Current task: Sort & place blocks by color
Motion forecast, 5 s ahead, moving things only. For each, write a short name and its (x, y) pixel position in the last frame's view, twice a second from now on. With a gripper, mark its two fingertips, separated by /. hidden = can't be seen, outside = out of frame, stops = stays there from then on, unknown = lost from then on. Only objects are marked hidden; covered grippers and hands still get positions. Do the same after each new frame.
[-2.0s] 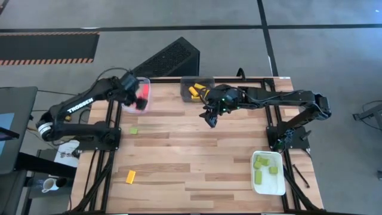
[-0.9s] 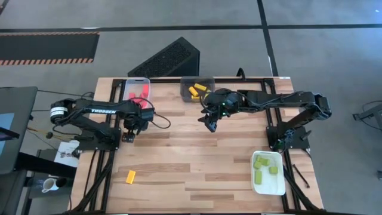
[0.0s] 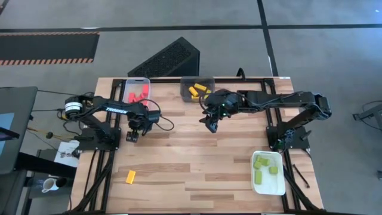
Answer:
green block: hidden hidden (183, 107) (203, 108) (215, 157) (244, 169) (256, 170) (254, 163) (255, 164) hidden hidden
robot's left gripper: (135, 126)/(132, 135) (140, 132)/(140, 135) (183, 107)/(183, 111) (204, 107)/(204, 110) (216, 153)/(214, 158) (248, 174)/(247, 179) (258, 165)/(258, 170) (257, 162)/(257, 167) (256, 161)/(255, 169) (244, 159)/(242, 168) (223, 153)/(221, 162)
robot's right gripper: (199, 121)/(202, 113) (200, 122)/(204, 114) (212, 113)/(216, 105) (225, 104)/(230, 97) (231, 109)/(234, 104) (245, 104)/(244, 98) (244, 105)/(244, 99) (232, 108)/(234, 102) (233, 108)/(234, 102) (233, 113)/(234, 107) (235, 113)/(235, 106)

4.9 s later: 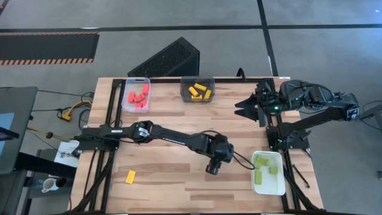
robot's left gripper: (223, 154)/(220, 162) (222, 149)/(223, 157) (222, 150)/(226, 157) (221, 150)/(227, 157) (218, 151)/(223, 158) (217, 155)/(219, 157) (236, 162)/(237, 164) (258, 158)/(258, 160) (260, 158)/(260, 160) (256, 160)/(256, 162) (257, 159)/(258, 165)

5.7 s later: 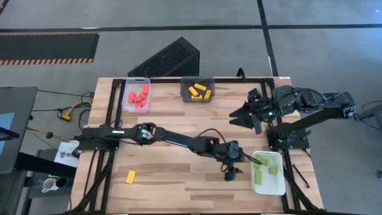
robot's left gripper: (245, 163)/(244, 173) (202, 140)/(202, 148) (181, 138)/(181, 145) (182, 139)/(182, 147) (181, 142)/(182, 149) (178, 146)/(179, 153) (178, 146)/(178, 153) (177, 146)/(178, 153) (177, 147)/(177, 154) (176, 150)/(177, 156) (156, 168)/(157, 174)
robot's right gripper: (230, 121)/(229, 115) (230, 122)/(229, 114) (236, 143)/(240, 136) (232, 169)/(240, 163) (226, 171)/(233, 164) (229, 171)/(234, 166) (234, 168)/(235, 166) (253, 165)/(255, 162) (266, 176)/(268, 173) (269, 177)/(273, 170) (257, 169)/(261, 163)

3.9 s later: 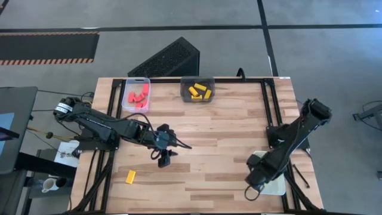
yellow block: (131, 177) (131, 177) (131, 177) (131, 177) hidden hidden hidden hidden (183, 167) (194, 150) (196, 145)
robot's left gripper: (177, 146)/(177, 153) (176, 150)/(176, 156) (163, 163)/(164, 169) (132, 179)/(136, 184) (127, 172)/(133, 175) (128, 171)/(134, 174) (132, 172)/(137, 175) (134, 173)/(137, 175) (165, 171)/(167, 173) (195, 146)/(195, 151) (197, 139)/(197, 143)
robot's right gripper: (265, 176)/(267, 173) (268, 176)/(273, 170) (262, 173)/(267, 166) (241, 162)/(244, 156) (239, 160)/(242, 154) (240, 162)/(243, 156) (240, 162)/(243, 157) (240, 162)/(242, 157) (219, 159)/(219, 154) (199, 156)/(198, 149) (197, 158)/(193, 145)

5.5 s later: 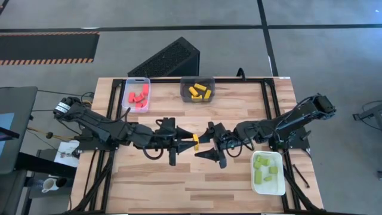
yellow block: (196, 142) (195, 141) (200, 127) (202, 111) (200, 100) (198, 88) (200, 91) stops
robot's left gripper: (196, 137)/(197, 141) (196, 135)/(197, 139) (185, 124)/(189, 133) (160, 111)/(168, 121) (158, 118)/(162, 127) (153, 120)/(154, 128) (149, 122)/(148, 130) (143, 116)/(141, 124) (132, 102)/(131, 107) (136, 104)/(136, 109) (147, 113)/(147, 117)
robot's right gripper: (195, 154)/(192, 142) (194, 149)/(193, 144) (198, 138)/(198, 133) (204, 107)/(206, 105) (203, 91)/(205, 89) (200, 89)/(204, 88) (198, 87)/(205, 85) (208, 88)/(214, 83) (231, 106)/(234, 99) (243, 112)/(244, 108) (243, 116)/(243, 116)

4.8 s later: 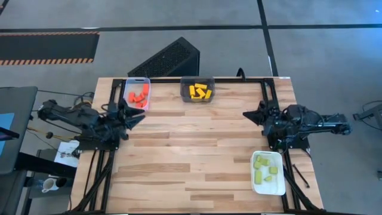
robot's left gripper: (144, 111)/(145, 115) (144, 112)/(145, 116) (144, 111)/(145, 114) (142, 117)/(142, 118) (146, 121)/(146, 121) (149, 124)/(149, 124) (152, 124)/(152, 124) (152, 124)/(152, 124) stops
robot's right gripper: (243, 114)/(243, 114) (244, 118)/(244, 117) (239, 121)/(239, 121) (239, 126)/(239, 126) (240, 129)/(240, 129) (239, 126)/(239, 126) (238, 127)/(238, 127) stops

